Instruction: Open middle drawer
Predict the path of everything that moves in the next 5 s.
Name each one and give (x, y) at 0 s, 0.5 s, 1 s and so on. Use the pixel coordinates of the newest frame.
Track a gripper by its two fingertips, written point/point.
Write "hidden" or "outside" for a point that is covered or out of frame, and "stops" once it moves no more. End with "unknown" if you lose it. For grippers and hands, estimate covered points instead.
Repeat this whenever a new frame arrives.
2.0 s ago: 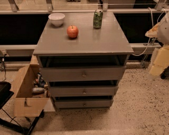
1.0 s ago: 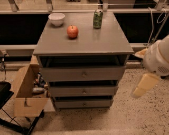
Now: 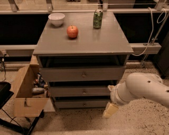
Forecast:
robot gripper: (109, 87)/(105, 117) (104, 87)/(99, 114) (101, 87)/(97, 113) (99, 85)/(95, 110) (98, 83)/(96, 106) (99, 83)/(97, 106) (98, 83)/(97, 104) (97, 84)/(96, 100) (97, 87)/(96, 94) (97, 88)/(97, 93) (97, 88)/(97, 93)

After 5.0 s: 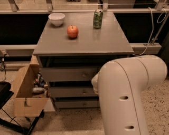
grey drawer with round knob: (84, 89) (84, 89) (84, 90) (84, 90) (84, 90) (84, 90) (84, 90) (84, 91) (84, 92) (84, 93) (84, 93)
robot gripper: (97, 88)/(97, 93) (97, 88)/(97, 93) (97, 88)/(97, 93) (97, 87)/(97, 96) (97, 84)/(96, 103) (97, 84)/(97, 103) (98, 87)/(98, 99) (98, 91)/(98, 95) (99, 93)/(99, 97) (100, 95)/(100, 99) (99, 93)/(99, 102)

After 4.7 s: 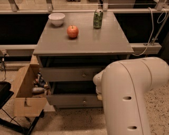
grey drawer with round knob: (84, 93) (84, 94) (84, 94) (84, 94) (83, 96) (84, 97) (84, 98) stops
robot gripper: (100, 95)/(100, 99) (99, 92)/(99, 104) (99, 90)/(99, 106) (100, 88)/(99, 109) (102, 96)/(100, 112) (102, 101)/(101, 111) (102, 103)/(102, 111) (102, 104)/(102, 110) (102, 100)/(100, 115) (102, 97)/(99, 120) (104, 98)/(100, 122)

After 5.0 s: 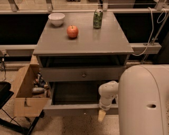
robot gripper: (104, 98)/(100, 122) (104, 108)/(102, 119) (104, 112)/(103, 118) (104, 112)/(103, 118) (104, 112)/(103, 118) (104, 112)/(103, 118) (104, 112)/(103, 118) (104, 105)/(100, 126) (103, 102)/(99, 129) (103, 103)/(99, 130) (103, 108)/(99, 129)

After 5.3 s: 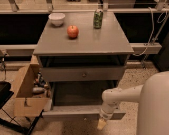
robot gripper: (104, 111)/(100, 129) (103, 114)/(101, 124) (103, 115)/(102, 123) (103, 115)/(102, 123) (103, 115)/(102, 123) (103, 114)/(101, 124) (104, 111)/(100, 129) (104, 105)/(98, 134) (104, 104)/(98, 134) (104, 108)/(99, 132) (104, 111)/(100, 129)

